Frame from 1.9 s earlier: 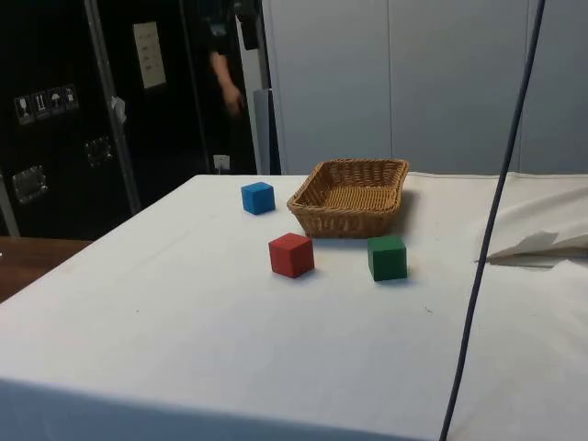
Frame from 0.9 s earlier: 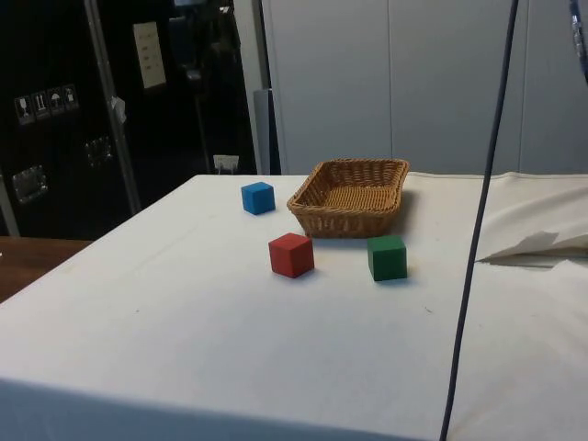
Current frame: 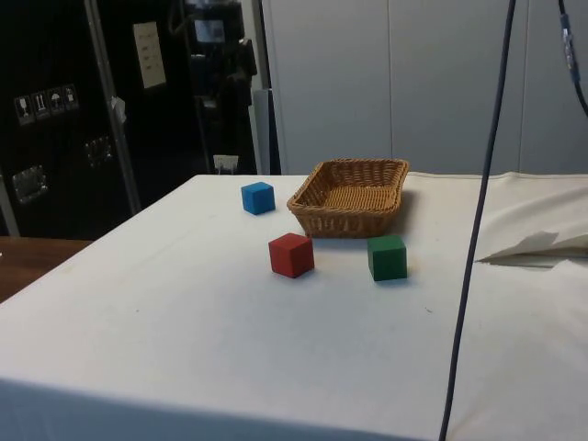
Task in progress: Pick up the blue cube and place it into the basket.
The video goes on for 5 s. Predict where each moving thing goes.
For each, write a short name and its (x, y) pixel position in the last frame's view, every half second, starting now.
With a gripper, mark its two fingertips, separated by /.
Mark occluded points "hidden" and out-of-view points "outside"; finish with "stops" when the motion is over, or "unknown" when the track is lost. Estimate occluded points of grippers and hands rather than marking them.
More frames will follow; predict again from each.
robot gripper: (213, 122)/(245, 105) (222, 127)/(253, 108) (227, 132)/(257, 113) (233, 141)/(264, 121) (237, 152)/(267, 130) (239, 166)/(269, 146) (239, 178)/(268, 160) (240, 185)/(270, 168) (240, 191)/(271, 175) (238, 196)/(273, 180) (237, 200)/(273, 185)

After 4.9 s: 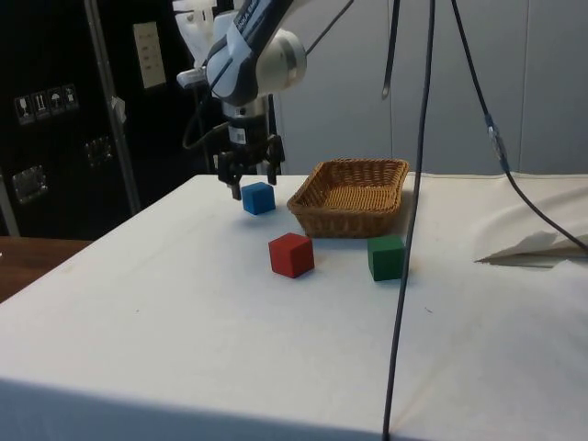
blue cube: (258, 198) (258, 198) (258, 198) (259, 198) (259, 191) (259, 183) (261, 173) (267, 158) (276, 147) (287, 136) (298, 125)
robot gripper: (237, 199)/(273, 185) (237, 203)/(275, 188) (240, 204)/(276, 190) (246, 204)/(270, 191) (247, 198)/(270, 185) (248, 190)/(271, 177) (250, 179)/(273, 166) (255, 164)/(278, 153) (264, 153)/(287, 142) (276, 141)/(298, 131) (287, 129)/(308, 120)

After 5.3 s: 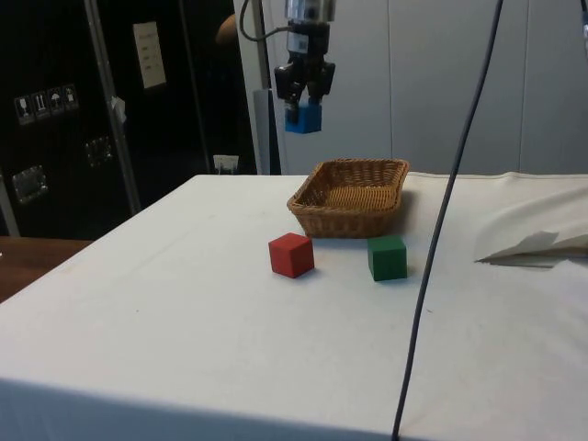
blue cube: (303, 118) (312, 117) (325, 129) (336, 141) (346, 154) (351, 163) (354, 172) (357, 180) (358, 185) (360, 191) (360, 191)
robot gripper: (292, 123)/(314, 113) (301, 123)/(323, 111) (314, 135)/(335, 122) (326, 148)/(345, 134) (338, 161)/(354, 146) (345, 171)/(357, 156) (350, 180)/(359, 164) (354, 188)/(360, 172) (355, 192)/(361, 173) (353, 191)/(362, 168) (349, 184)/(359, 162)

